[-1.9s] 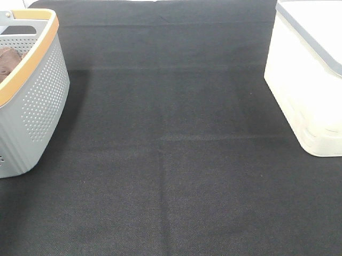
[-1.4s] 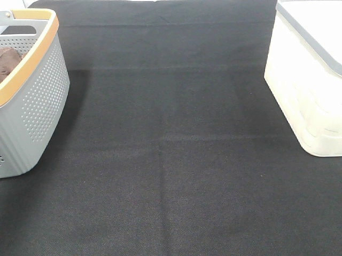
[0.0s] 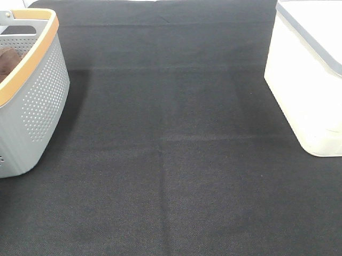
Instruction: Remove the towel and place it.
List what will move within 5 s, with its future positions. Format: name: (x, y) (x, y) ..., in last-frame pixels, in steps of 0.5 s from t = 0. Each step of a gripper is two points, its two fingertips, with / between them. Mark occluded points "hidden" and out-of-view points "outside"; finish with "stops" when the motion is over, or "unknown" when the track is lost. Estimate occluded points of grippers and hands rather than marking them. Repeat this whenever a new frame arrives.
brown towel: (5, 64) (5, 64) (5, 64) (5, 63) (13, 43) (25, 15) (27, 3) (110, 5) (124, 24) (136, 18) (132, 22)
right gripper: outside outside outside outside outside outside outside (311, 107)/(311, 116) (277, 15)/(276, 25) (197, 20)/(198, 30) (175, 21)/(177, 30)

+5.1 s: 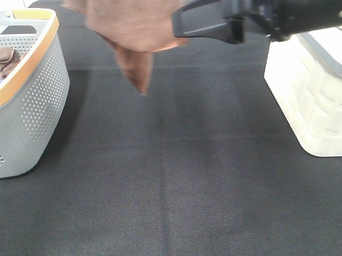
brown towel: (131, 22) (131, 20) (130, 17) (133, 16) (146, 18) (159, 20) (149, 34) (149, 71) (185, 72) (169, 52) (173, 38)
right gripper: (173, 21)/(175, 30) (165, 14)/(166, 21) (157, 6)/(158, 12) (149, 1)/(151, 6) (148, 6)/(150, 13) (162, 24)/(164, 32) (173, 41)/(176, 50) (214, 57)/(218, 64) (256, 23)/(259, 27) (222, 10)/(226, 13) outside

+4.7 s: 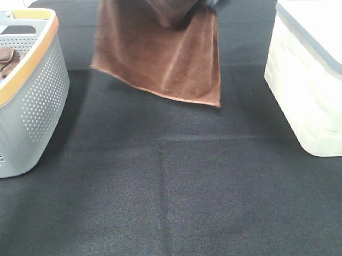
brown towel: (162, 43) (173, 34) (173, 42) (179, 67) (174, 84) (172, 102) (172, 119) (173, 131) (175, 141) stops
left gripper: outside outside outside (107, 59)/(111, 59) (97, 89)/(102, 88) (92, 125)/(97, 123) (86, 153)/(98, 154) (75, 162)/(102, 169) (70, 149)/(106, 158) (60, 109)/(99, 117) (29, 50)/(76, 59)
right gripper: (206, 4)/(210, 6) outside outside (243, 51)/(247, 52) (242, 81)/(246, 81) (243, 106)/(247, 106) (249, 138)/(258, 135) (246, 152)/(269, 146) (240, 152)/(277, 149) (241, 132)/(280, 131) (249, 96)/(290, 96)

